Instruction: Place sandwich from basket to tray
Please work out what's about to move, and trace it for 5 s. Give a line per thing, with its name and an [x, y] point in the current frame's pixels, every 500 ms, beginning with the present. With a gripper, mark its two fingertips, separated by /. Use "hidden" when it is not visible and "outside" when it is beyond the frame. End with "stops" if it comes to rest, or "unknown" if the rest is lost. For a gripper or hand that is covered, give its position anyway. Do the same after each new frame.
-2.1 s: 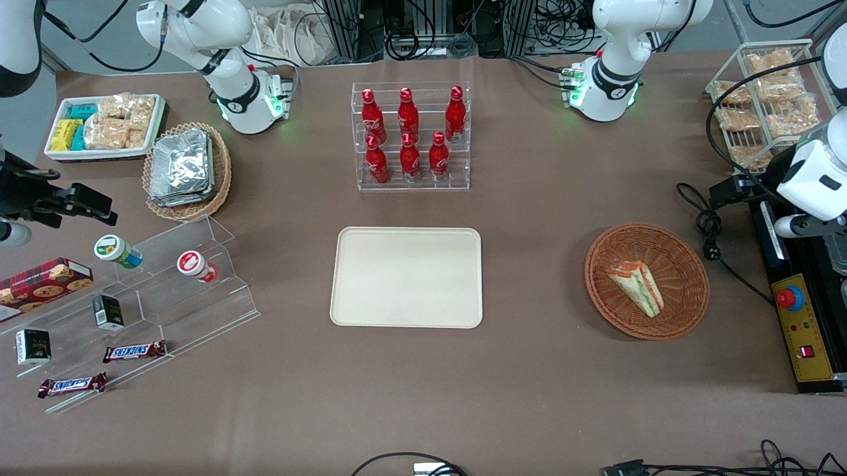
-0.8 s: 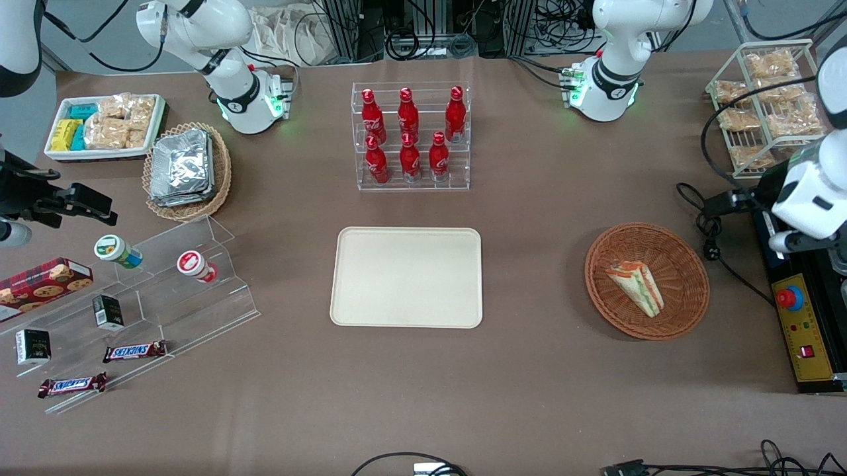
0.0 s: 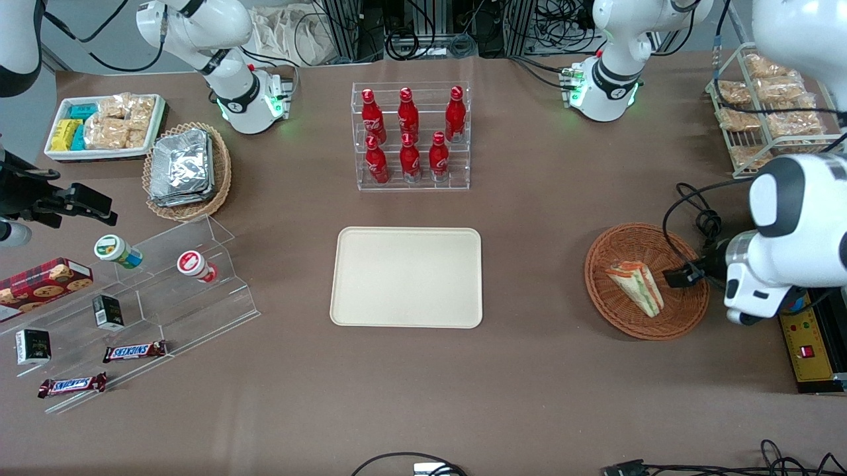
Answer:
wrapped triangular sandwich: [637, 286] [637, 286] [637, 286] [637, 286] [637, 286] [600, 278] [560, 270] [507, 260] hidden hidden hidden
gripper: [667, 275]/[702, 255] [647, 295]/[677, 273] [632, 297]/[660, 276] [623, 294]/[651, 273] [624, 286]/[640, 274] [621, 278]/[635, 270] [554, 268]/[571, 263] [483, 259]/[501, 259] [450, 260]/[468, 262] [445, 263]/[465, 265] [432, 276]/[468, 280]

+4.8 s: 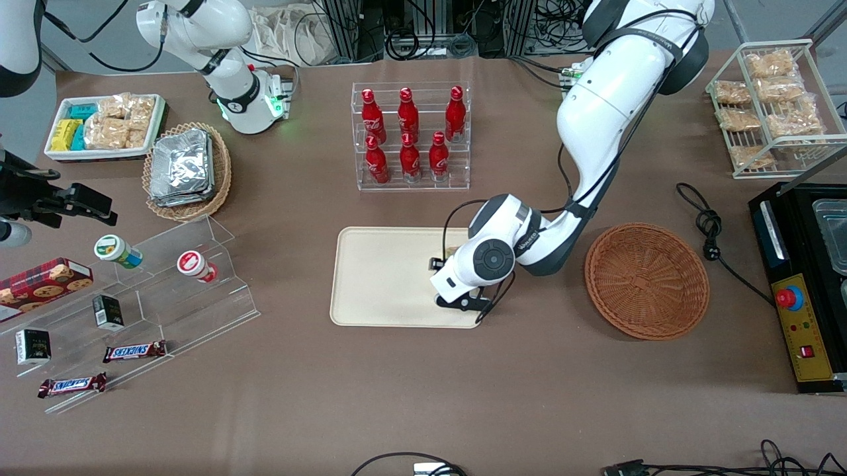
gripper: [440, 268]/[466, 270] [455, 296]/[495, 298] [578, 275]/[624, 269] [711, 237]/[764, 233] [699, 205]/[751, 199] [698, 199]/[749, 193] [741, 193]/[792, 190] [721, 193]/[773, 190] [723, 195]/[776, 192] [715, 196]/[768, 193] [706, 195]/[758, 193]

